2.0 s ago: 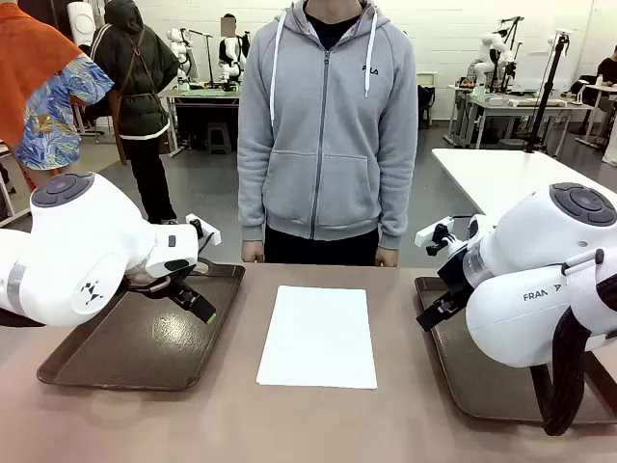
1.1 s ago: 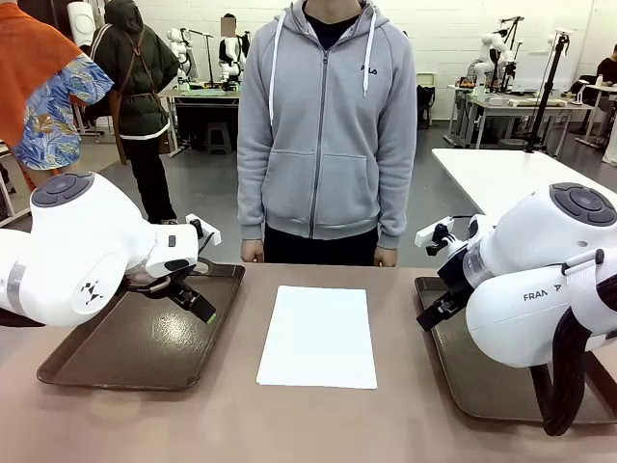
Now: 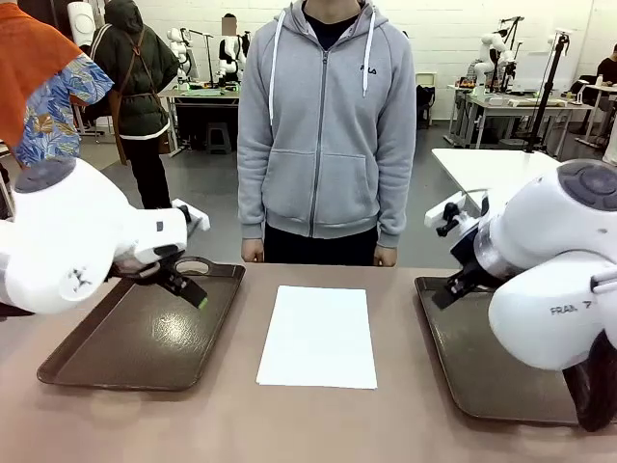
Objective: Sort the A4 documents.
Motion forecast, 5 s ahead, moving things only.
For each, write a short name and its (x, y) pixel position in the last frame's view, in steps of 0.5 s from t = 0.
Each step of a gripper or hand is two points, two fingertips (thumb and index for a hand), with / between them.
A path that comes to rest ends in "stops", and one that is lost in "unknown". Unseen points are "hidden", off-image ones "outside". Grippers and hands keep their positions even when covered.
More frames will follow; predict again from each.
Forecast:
white A4 sheet: (319, 334) (319, 334) (319, 334) (319, 334) (319, 334) (319, 334) (319, 334) (319, 334) (318, 333) (317, 333) (313, 314)
hand on the left: (261, 262)/(254, 264) (261, 261)/(254, 263) (261, 261)/(254, 263) (261, 261)/(253, 263) (260, 261)/(253, 263) (260, 261)/(253, 263) (262, 259)/(256, 262) (272, 253)/(270, 261) (279, 271)/(270, 275) (287, 289)/(271, 289) (272, 274)/(264, 277)
hand on the right: (375, 265)/(383, 268) (375, 264)/(383, 267) (374, 263)/(382, 267) (374, 263)/(381, 267) (374, 263)/(381, 267) (374, 263)/(381, 267) (374, 264)/(382, 267) (374, 264)/(380, 267) (363, 263)/(365, 269) (353, 261)/(351, 270) (357, 256)/(355, 267)
robot's left gripper: (201, 304)/(169, 283) (171, 225)/(137, 216) (99, 225)/(80, 216) (92, 227)/(77, 216) stops
robot's right gripper: (473, 274)/(438, 298) (478, 217)/(439, 233) (552, 188)/(516, 198) (558, 199)/(525, 205) (576, 208)/(542, 212) stops

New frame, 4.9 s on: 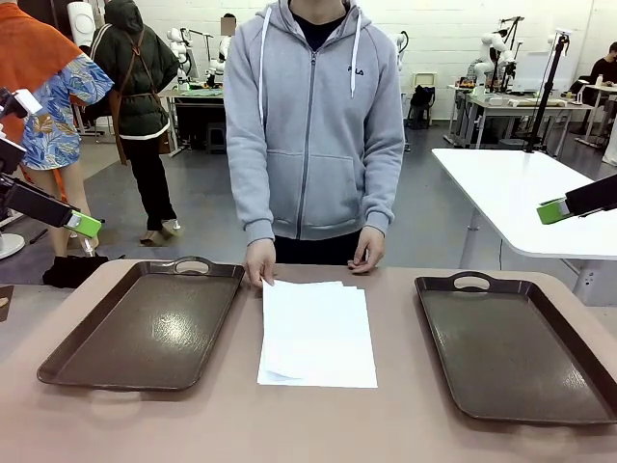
white A4 sheet: (312, 328) (313, 259) (334, 232) (330, 233) (326, 233) (327, 230) (331, 225) (333, 225) (330, 225) (326, 223) (323, 220)
hand on the left: (271, 284)/(263, 287) (279, 237)/(269, 240) (293, 215)/(282, 220) (290, 213)/(281, 219) (287, 212)/(280, 218) (248, 222)/(235, 235) (183, 241)/(162, 262) (186, 244)/(163, 264) (184, 247)/(162, 266) stops
hand on the right: (355, 263)/(352, 271) (366, 225)/(365, 249) (363, 218)/(374, 222) (363, 218)/(374, 221) (363, 219)/(374, 221) (365, 217)/(377, 219) (369, 213)/(382, 217) (371, 213)/(383, 218) (368, 213)/(380, 217) (364, 211)/(376, 216) (361, 209)/(373, 213)
robot's left gripper: (94, 230)/(78, 217) (94, 230)/(78, 217) (94, 230)/(78, 217) (94, 230)/(78, 217) (94, 230)/(78, 217) (94, 230)/(78, 217) (94, 230)/(78, 217) (94, 230)/(78, 217) (94, 230)/(78, 217) (94, 230)/(77, 217) (142, 222)/(126, 231)

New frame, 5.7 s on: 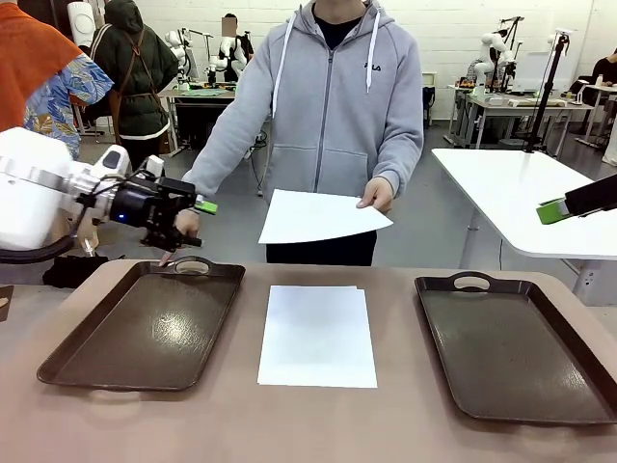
white A4 sheet: (319, 215) (317, 215) (316, 214) (314, 215) (315, 216) (316, 217) (316, 221) (317, 230) (315, 236) (308, 239) (301, 242)
hand on the right: (358, 206)/(370, 210) (357, 206)/(370, 210) (357, 205)/(369, 209) (357, 205)/(369, 210) (357, 206)/(370, 211) (358, 206)/(370, 211) (359, 207)/(369, 212) (363, 209)/(368, 218) (368, 217)/(369, 227) (373, 235)/(377, 242) (379, 253)/(385, 256)
robot's left gripper: (218, 211)/(205, 243) (246, 190)/(237, 226) (265, 189)/(260, 228) (276, 192)/(272, 232) (294, 194)/(290, 231) (295, 206)/(293, 224) (292, 217)/(291, 219) stops

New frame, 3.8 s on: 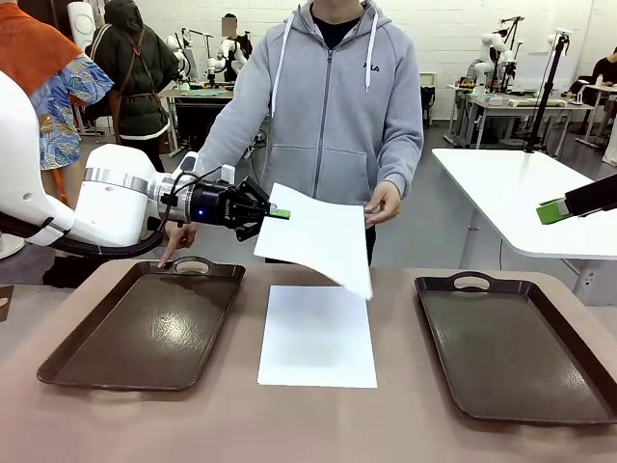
white A4 sheet: (317, 235) (310, 238) (304, 240) (297, 243) (256, 260) (216, 278) (197, 288) (194, 295) (179, 301) (170, 313) (162, 321)
hand on the right: (365, 210)/(366, 221) (371, 228)/(374, 236) (377, 246)/(382, 250) (383, 264)/(389, 265) (378, 263)/(384, 265) (373, 262)/(378, 264) stops
robot's left gripper: (292, 217)/(292, 218) (292, 217)/(291, 218) (292, 217)/(291, 218) (290, 217)/(290, 218) (238, 238)/(238, 238) (197, 245)/(197, 245) (188, 260)/(188, 260) (183, 264)/(183, 265) (163, 273)/(163, 273) (153, 289)/(153, 289) (142, 301)/(142, 301)

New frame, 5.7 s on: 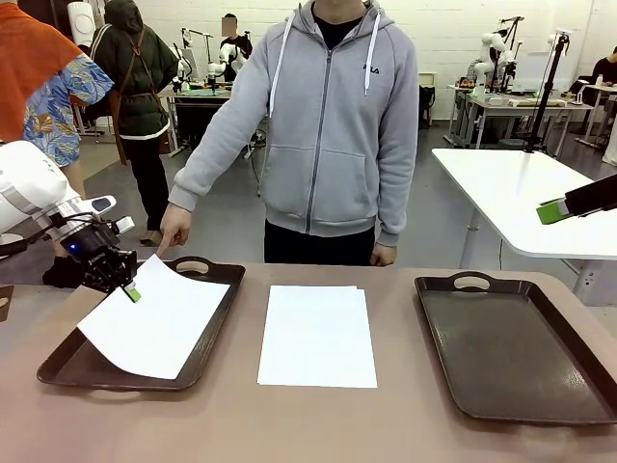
white A4 sheet: (155, 319) (166, 319) stops
hand on the left: (174, 241)/(155, 258) (173, 240)/(154, 258) (202, 241)/(187, 254) (239, 242)/(230, 250) (262, 247)/(256, 251) (266, 257)/(259, 260) (263, 258)/(257, 261) stops
robot's left gripper: (136, 301)/(136, 301) (146, 299)/(142, 302) (150, 298)/(135, 307) (151, 290)/(122, 307) (148, 287)/(117, 304) (149, 286)/(117, 304) (149, 286)/(117, 304) (151, 284)/(119, 301) (148, 214)/(111, 218) (148, 194)/(123, 187) (129, 188)/(119, 186)

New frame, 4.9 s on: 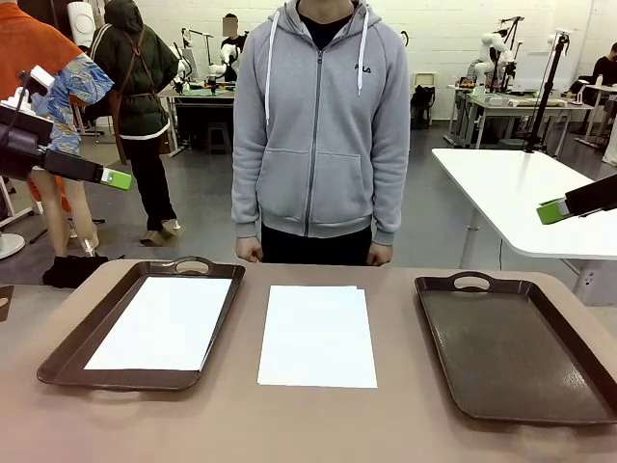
white A4 sheet: (315, 334) (315, 334) (315, 334) (315, 334) (314, 332) (312, 331) (313, 314) (319, 252) (316, 226) (310, 222) (310, 221)
hand on the left: (260, 258)/(254, 261) (260, 259)/(254, 261) (260, 260)/(254, 262) (273, 241)/(265, 246) (274, 261)/(266, 264) (275, 281)/(266, 281) (276, 272)/(269, 274) (285, 226)/(277, 229) (287, 208)/(278, 211) (286, 208)/(277, 212) (281, 209)/(271, 212)
hand on the right: (368, 263)/(374, 266) (368, 263)/(374, 266) (370, 264)/(376, 267) (364, 248)/(371, 253) (360, 258)/(367, 268) (355, 267)/(363, 284) (355, 264)/(363, 282) (364, 228)/(371, 238) (367, 213)/(373, 218) (362, 207)/(368, 212) (388, 207)/(396, 214)
robot's left gripper: (128, 185)/(119, 182) (146, 197)/(133, 191) stops

